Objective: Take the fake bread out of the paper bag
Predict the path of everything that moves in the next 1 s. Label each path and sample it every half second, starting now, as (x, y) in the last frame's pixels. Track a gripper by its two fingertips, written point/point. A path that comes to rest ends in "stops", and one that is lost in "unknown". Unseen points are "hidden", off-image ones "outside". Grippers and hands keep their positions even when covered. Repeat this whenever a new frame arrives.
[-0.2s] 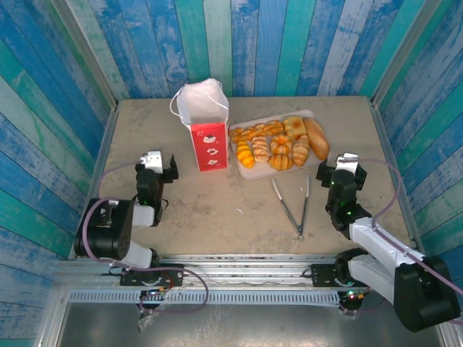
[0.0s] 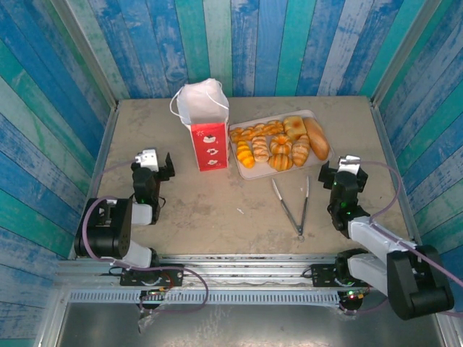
robot's right gripper: (330, 162)/(357, 168) (330, 160)/(357, 166) (311, 154)/(335, 151)

